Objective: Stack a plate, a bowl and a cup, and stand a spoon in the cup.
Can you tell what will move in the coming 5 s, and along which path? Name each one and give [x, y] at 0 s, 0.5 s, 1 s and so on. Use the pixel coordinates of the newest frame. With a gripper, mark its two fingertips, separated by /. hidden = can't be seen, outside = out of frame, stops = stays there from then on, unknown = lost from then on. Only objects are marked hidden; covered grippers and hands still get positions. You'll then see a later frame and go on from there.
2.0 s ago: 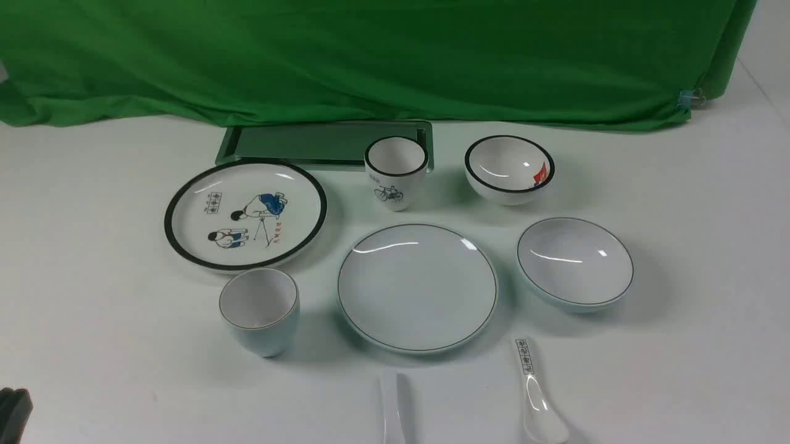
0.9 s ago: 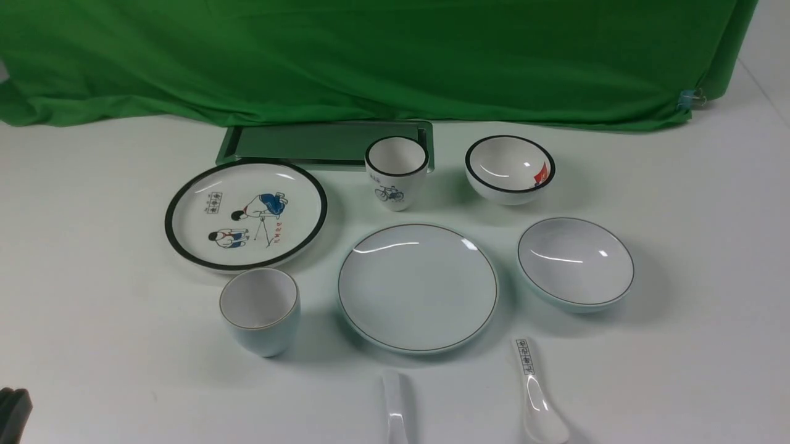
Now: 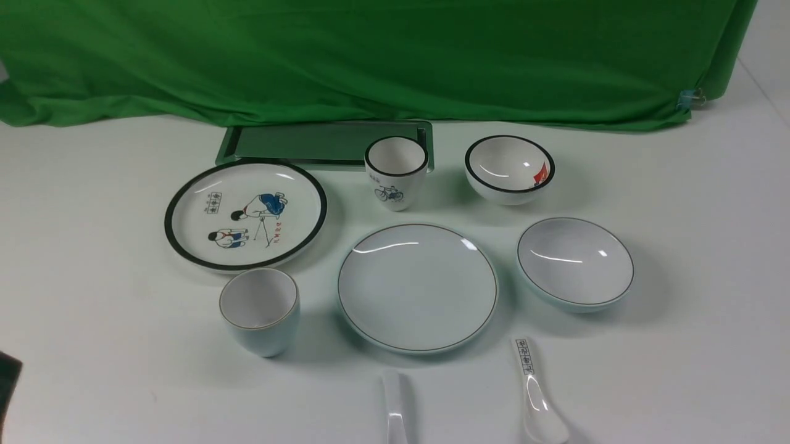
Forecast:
pale blue bowl: [575, 264] [575, 264] [575, 264] [575, 264] [580, 264] [575, 260] [490, 220] [415, 259] [412, 268] stops
robot's left gripper: [4, 369]/[5, 369] outside outside [170, 282]/[172, 283] [293, 249]/[294, 250] [299, 234]/[300, 235] [290, 230]/[291, 231] [246, 254]/[247, 255] [183, 229]/[208, 240] [209, 281]/[255, 300] [285, 220]/[285, 220]
robot's right gripper: outside outside outside [765, 274]/[766, 273] [642, 256]/[674, 247] [606, 270]/[618, 268] [539, 193]/[544, 191] [452, 243]/[457, 240] [453, 258]/[489, 234] [543, 215]/[569, 189] [567, 219]/[586, 198]

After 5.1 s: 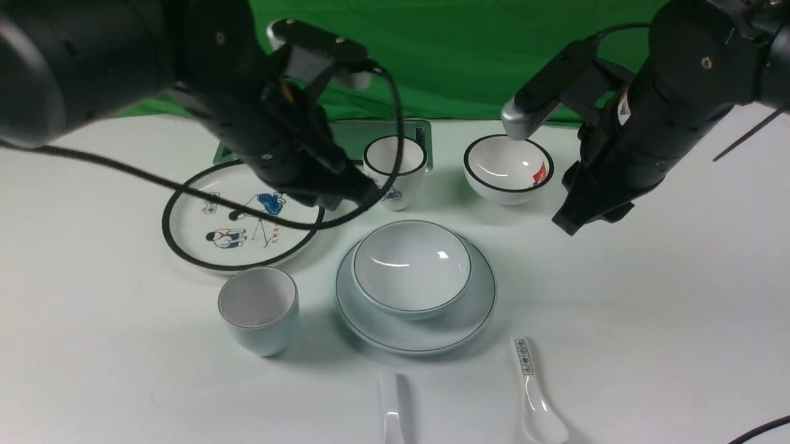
pale blue cup: [259, 312] [259, 312] [259, 312] [262, 312] [343, 203] [409, 252] [416, 253] stops
plain white spoon: [394, 418] [394, 418] [394, 418] [394, 418] [394, 418] [394, 418] [394, 418] [394, 418] [394, 418] hidden [425, 263]
robot's left gripper: [332, 199]/[332, 199] [256, 256]/[257, 256] [208, 271]/[226, 276] [235, 303]/[247, 306] [320, 187]/[323, 188] [389, 233]/[392, 235] [361, 124]/[392, 141] [172, 157]/[176, 160] [111, 367]/[111, 367] [120, 344]/[121, 344] [118, 342]/[118, 342]
robot's right gripper: [579, 211]/[598, 189] [597, 181]/[619, 159] [588, 168]/[611, 147] [579, 179]/[601, 158] [627, 141]/[653, 118] [661, 153]/[689, 130] [672, 185]/[700, 164] [502, 337]/[523, 310] [386, 428]/[433, 383] [368, 431]/[400, 406] [376, 293]/[389, 279]

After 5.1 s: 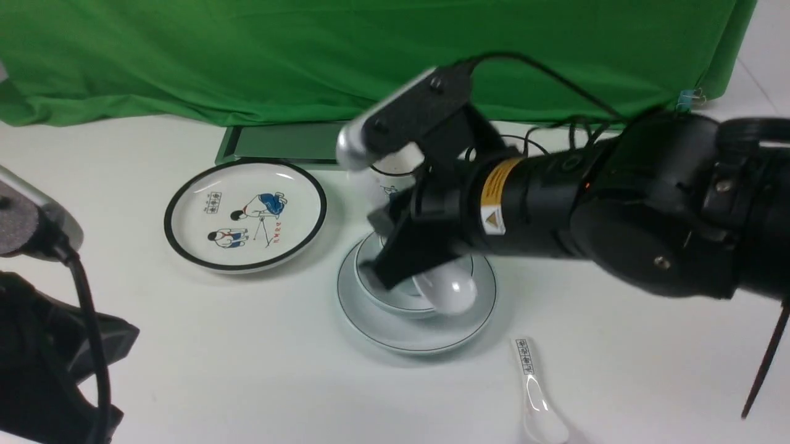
plain white spoon: [425, 263] [408, 177] [402, 208] [405, 218] stops
robot's left gripper: [120, 337]/[120, 337] [118, 333]/[119, 333] [113, 331]/[113, 331] outside outside stops
robot's right gripper: [377, 216]/[391, 203] [375, 149]/[389, 142] [365, 178]/[385, 165] [462, 104]/[467, 100] [664, 68]/[666, 67] [735, 83]/[741, 78] outside outside outside outside outside

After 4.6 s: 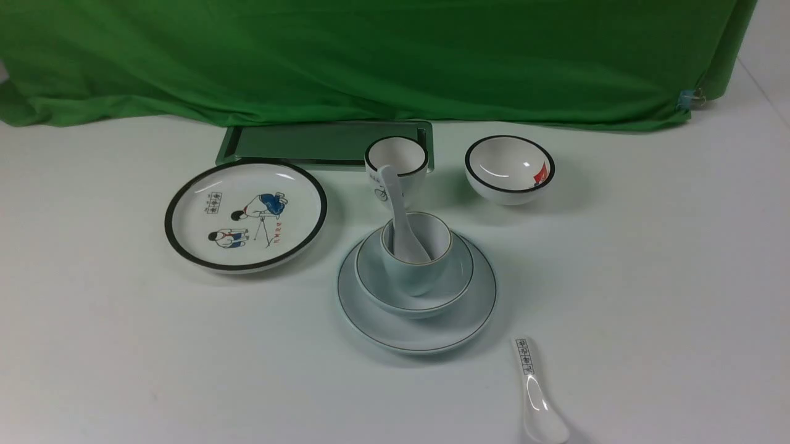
robot's left gripper: outside outside outside outside [6, 404]/[8, 404] [1, 403]/[3, 403] stops

